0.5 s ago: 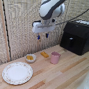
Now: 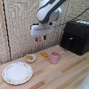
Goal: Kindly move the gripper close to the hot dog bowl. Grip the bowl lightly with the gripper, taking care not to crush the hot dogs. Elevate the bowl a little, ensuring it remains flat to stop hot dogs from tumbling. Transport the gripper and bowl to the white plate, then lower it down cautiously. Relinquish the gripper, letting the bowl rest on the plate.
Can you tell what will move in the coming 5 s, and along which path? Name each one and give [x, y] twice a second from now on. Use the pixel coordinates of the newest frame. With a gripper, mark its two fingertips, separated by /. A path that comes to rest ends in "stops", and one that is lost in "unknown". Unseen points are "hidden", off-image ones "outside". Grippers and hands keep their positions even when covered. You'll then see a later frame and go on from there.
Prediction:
small white bowl of hot dogs: [31, 58] [31, 58] [31, 58] [31, 58] [31, 58] [32, 58] [32, 53] [32, 47] [29, 48] [25, 54] [20, 59]
gripper: [44, 39]/[37, 40] [41, 44]/[34, 45] [42, 50]/[35, 51] [41, 54]/[34, 55] [41, 57]/[34, 59] [40, 58]/[35, 59] [37, 57]/[37, 57] [37, 49]/[37, 49] [35, 41]/[35, 41] [29, 43]/[29, 43] [25, 53]/[24, 54]

